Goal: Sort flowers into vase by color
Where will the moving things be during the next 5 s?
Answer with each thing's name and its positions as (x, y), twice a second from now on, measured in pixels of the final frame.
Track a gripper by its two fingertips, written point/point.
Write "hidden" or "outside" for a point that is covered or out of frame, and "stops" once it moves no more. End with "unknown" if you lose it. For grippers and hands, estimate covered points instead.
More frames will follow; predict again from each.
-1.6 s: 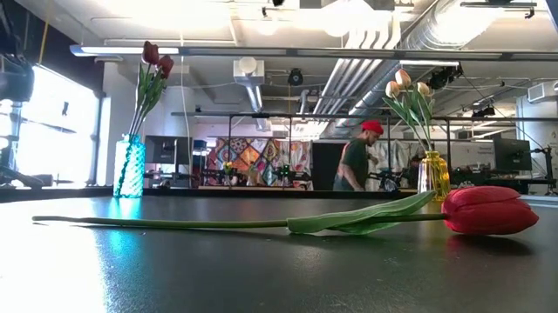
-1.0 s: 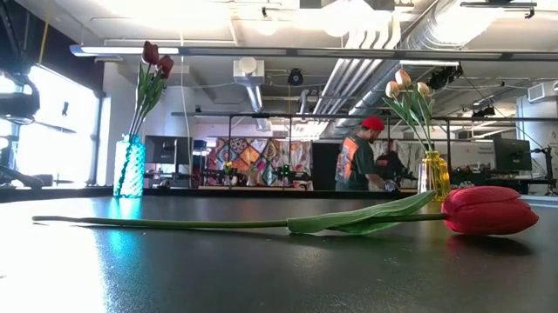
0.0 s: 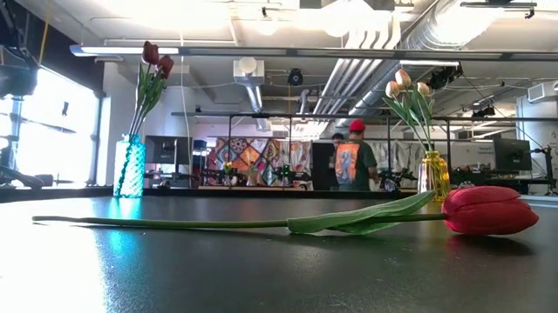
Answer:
red tulip with green stem: (349, 218) (349, 218) (349, 218) (349, 218) (349, 218) (349, 218) (346, 191) (339, 121) (332, 52) (241, 24) (148, 18)
right gripper: outside outside outside (217, 89)/(177, 62) (274, 163)/(237, 147) (340, 179)/(330, 170) (380, 189)/(386, 184) outside outside outside outside

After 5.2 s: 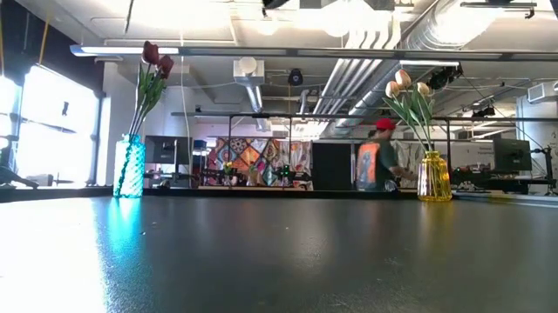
red tulip with green stem: (130, 15) (154, 17) (138, 21) (120, 24) (85, 24) (52, 23) hidden hidden hidden hidden hidden

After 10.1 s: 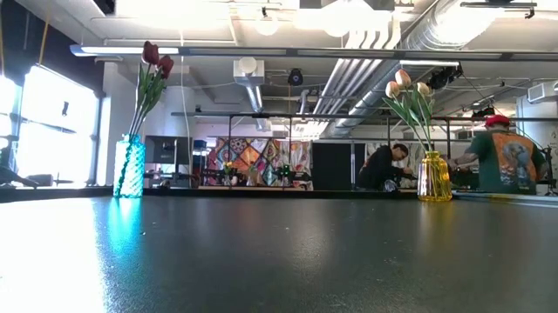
left gripper: outside outside outside (181, 18)/(181, 13) (164, 28)/(163, 23) (152, 38)/(151, 33) (148, 45)/(147, 40) (143, 50)/(143, 45) (134, 53)/(133, 48) (135, 60)/(134, 54) (137, 67)/(136, 62)
right gripper: outside outside outside (393, 15)/(393, 10) (403, 46)/(404, 41) (420, 52)/(421, 46) (438, 51)/(439, 45) (446, 39)/(448, 34) (453, 32)/(455, 27) (454, 33)/(456, 28) (452, 40)/(453, 34)

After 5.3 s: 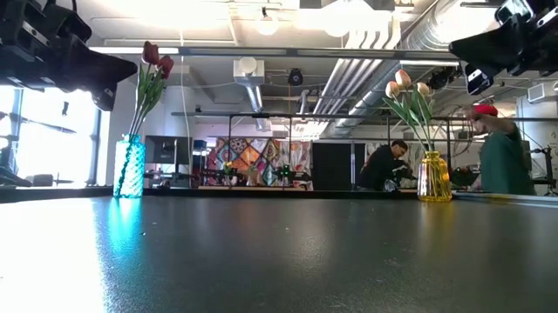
right gripper: (449, 50)/(451, 43) (445, 41)/(446, 36) (439, 60)/(440, 55) (438, 78)/(439, 73) stops

